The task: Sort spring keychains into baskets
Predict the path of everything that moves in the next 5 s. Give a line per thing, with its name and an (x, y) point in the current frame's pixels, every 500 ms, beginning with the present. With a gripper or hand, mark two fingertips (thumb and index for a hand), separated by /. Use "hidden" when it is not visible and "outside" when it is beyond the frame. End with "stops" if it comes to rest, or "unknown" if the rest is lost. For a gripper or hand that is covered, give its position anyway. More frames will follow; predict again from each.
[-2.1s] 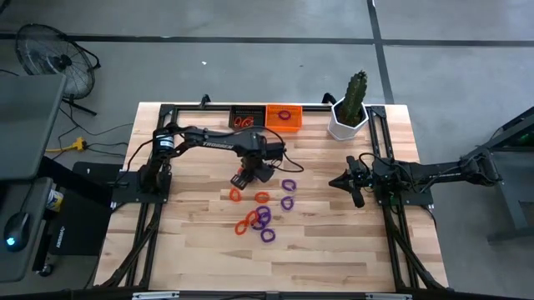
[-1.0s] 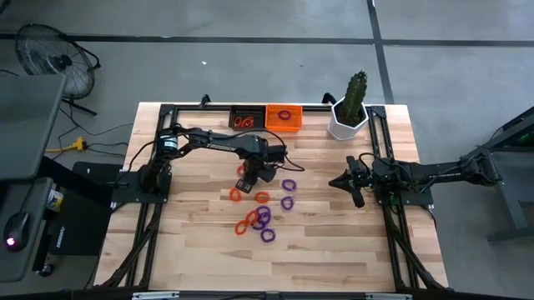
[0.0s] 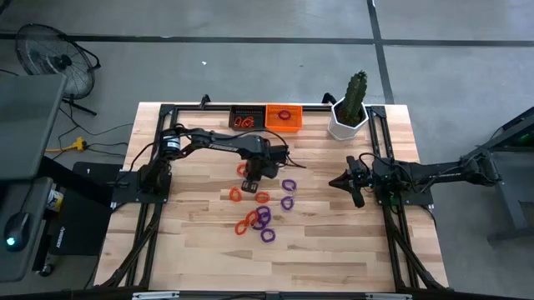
left gripper: (260, 172)/(264, 172) (267, 152)/(270, 152) (274, 133)/(276, 131) (281, 113)/(283, 110) (280, 116)/(282, 112) (279, 118)/(282, 112) (277, 121)/(281, 112) (266, 128)/(272, 120) (255, 136)/(263, 129) (246, 145)/(254, 138) (239, 159)/(247, 152)

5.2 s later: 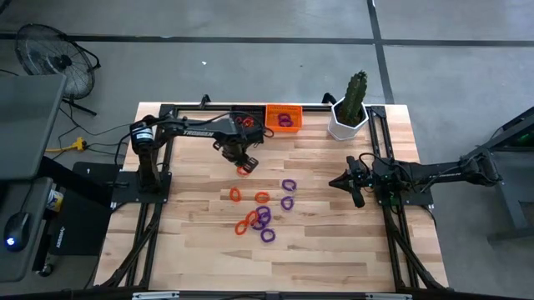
orange spring keychain: (244, 169) (244, 169) (244, 169) (244, 169) (244, 169) (244, 169) (244, 167) (244, 158) (244, 137) (238, 119) (237, 110)
left gripper: (236, 165)/(244, 157) (236, 167)/(244, 159) (236, 168)/(244, 161) (237, 168)/(244, 162) (239, 167)/(244, 163) (241, 166)/(244, 165) (241, 165)/(244, 163) (241, 156)/(244, 154) (241, 138)/(244, 136) (235, 120)/(238, 118) (234, 110)/(237, 108)

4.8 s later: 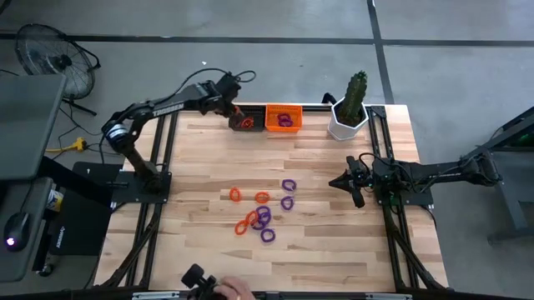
orange spring keychain: (234, 110) (241, 110) (242, 114) (242, 118) stops
left gripper: (231, 111)/(234, 108) (239, 110)/(242, 107) (238, 117)/(242, 113) (237, 124)/(242, 119) (235, 132)/(242, 125) (221, 178)/(229, 172) (228, 193)/(236, 187) (229, 194)/(236, 188) (230, 195)/(236, 188) (232, 194)/(236, 189) (234, 191)/(237, 187)
human hand: (229, 298)/(214, 288) (256, 278)/(249, 262) outside outside outside outside outside outside outside outside outside

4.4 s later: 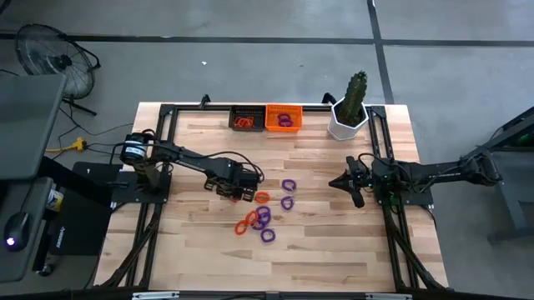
orange spring keychain: (235, 194) (237, 192) (238, 189) (243, 182) (250, 151) (239, 123) (237, 116) (239, 118) (242, 120) hidden hidden
left gripper: (231, 195)/(235, 189) (233, 192)/(237, 187) (235, 189)/(238, 186) (240, 181)/(243, 179) (247, 151)/(249, 148) (236, 123)/(238, 120) (233, 116)/(237, 113) (236, 118)/(241, 113) (238, 119)/(245, 114) (241, 124)/(250, 119) (245, 132)/(255, 127)
human hand: outside outside outside outside outside (237, 298)/(224, 287) (241, 292)/(229, 278) (249, 282)/(239, 269) (258, 272)/(250, 259) (266, 280)/(258, 271) (274, 298)/(266, 297)

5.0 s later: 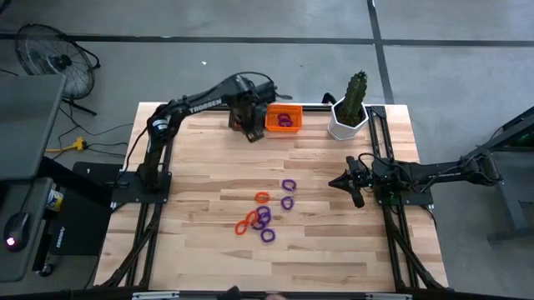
orange spring keychain: (262, 197) (262, 197) (262, 197) (262, 197) (262, 197) (262, 197) (262, 197) (262, 197) (265, 199) (265, 175) (259, 142)
left gripper: (245, 132)/(255, 127) (250, 157)/(259, 152) (254, 182)/(264, 178) (257, 197)/(267, 193) (257, 197)/(266, 194) (258, 196)/(266, 194) (259, 196)/(265, 194) (260, 195)/(264, 194) (263, 196)/(266, 196) (263, 173)/(266, 172) (256, 141)/(259, 139)

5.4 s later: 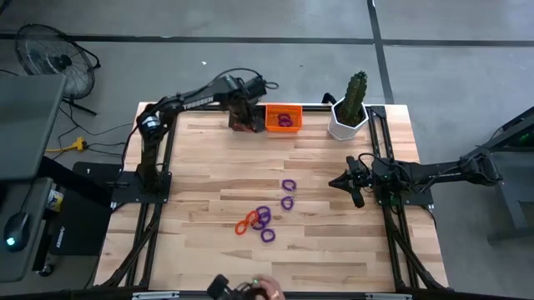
left gripper: (246, 118)/(249, 116) (244, 115)/(246, 112) (247, 117)/(249, 114) (246, 119)/(254, 112) (257, 134)/(267, 129) (265, 160)/(276, 162) (273, 170)/(283, 174) (278, 177)/(288, 182) (280, 179)/(288, 185) (281, 181)/(289, 187) (283, 182)/(287, 186)
human hand: (259, 297)/(249, 285) (256, 276)/(249, 265) (264, 270)/(257, 260) (260, 275)/(255, 264) outside outside outside outside outside outside outside

